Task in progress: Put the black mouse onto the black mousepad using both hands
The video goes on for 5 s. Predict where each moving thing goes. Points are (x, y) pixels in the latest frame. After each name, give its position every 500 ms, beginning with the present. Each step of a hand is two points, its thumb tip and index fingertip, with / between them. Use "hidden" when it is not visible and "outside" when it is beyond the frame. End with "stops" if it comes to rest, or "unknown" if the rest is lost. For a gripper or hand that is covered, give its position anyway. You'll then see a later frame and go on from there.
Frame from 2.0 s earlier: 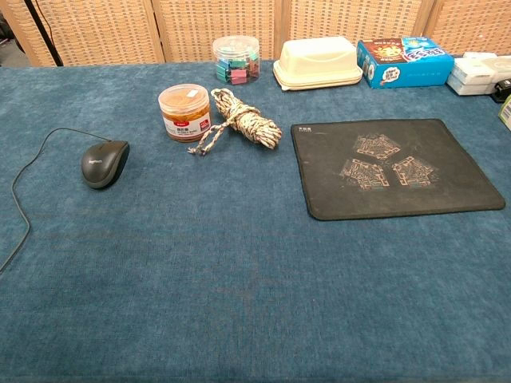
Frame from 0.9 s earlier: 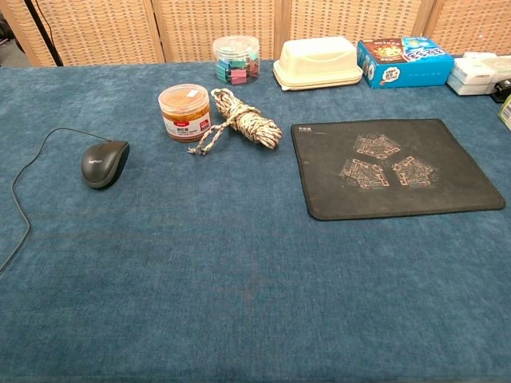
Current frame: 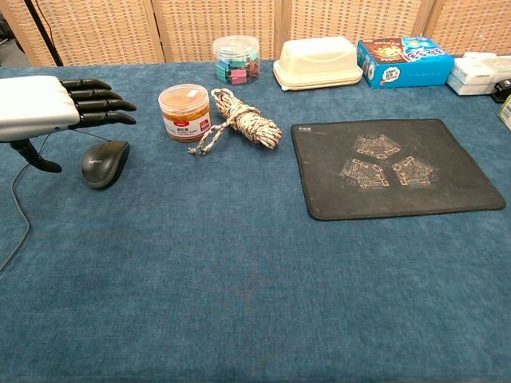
black wired mouse: (105, 164) (105, 164) (106, 164) (111, 164) (186, 192) (263, 230) (285, 249) (284, 255) stops
left robot hand: (60, 170)/(135, 122) (74, 174)/(137, 144) (85, 168)/(131, 154) (90, 169)/(138, 152) (164, 196)/(214, 179) (239, 233)/(295, 219) (258, 247)/(320, 228) (241, 225)/(329, 176) (82, 135)/(145, 47) outside outside
right robot hand: outside outside outside outside outside outside outside outside outside (509, 120)/(446, 54) (460, 172)/(357, 125)

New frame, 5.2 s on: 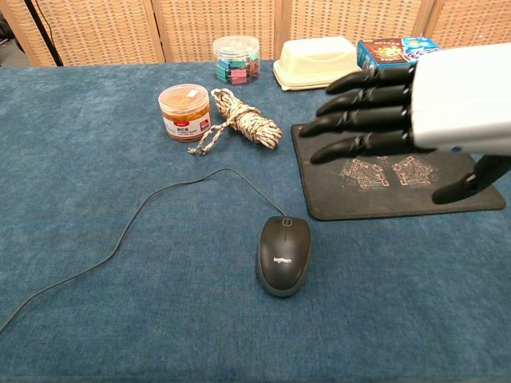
black wired mouse: (284, 256) (284, 256) (284, 256) (284, 256) (284, 256) (284, 256) (284, 256) (299, 257) (305, 234) (300, 195) (322, 146)
right robot hand: (434, 199)/(312, 160) (372, 226)/(243, 216) (318, 243)/(195, 249) (296, 234)/(193, 245) (308, 232)/(210, 240) (327, 234)/(228, 238) (339, 243)/(244, 246) (338, 251)/(252, 253) (332, 232)/(253, 230) (327, 195)/(249, 187) (346, 144)/(279, 136)

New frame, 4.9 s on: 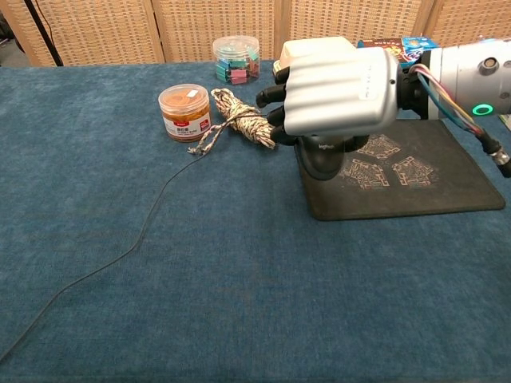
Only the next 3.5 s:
black wired mouse: (319, 149) (334, 132) (370, 148) (385, 154) (381, 156) stops
right robot hand: (343, 148)/(275, 139) (355, 129)/(295, 123) (390, 143)/(329, 144) (406, 148)/(345, 151) (405, 149)/(318, 155) (419, 111)/(326, 89) outside outside

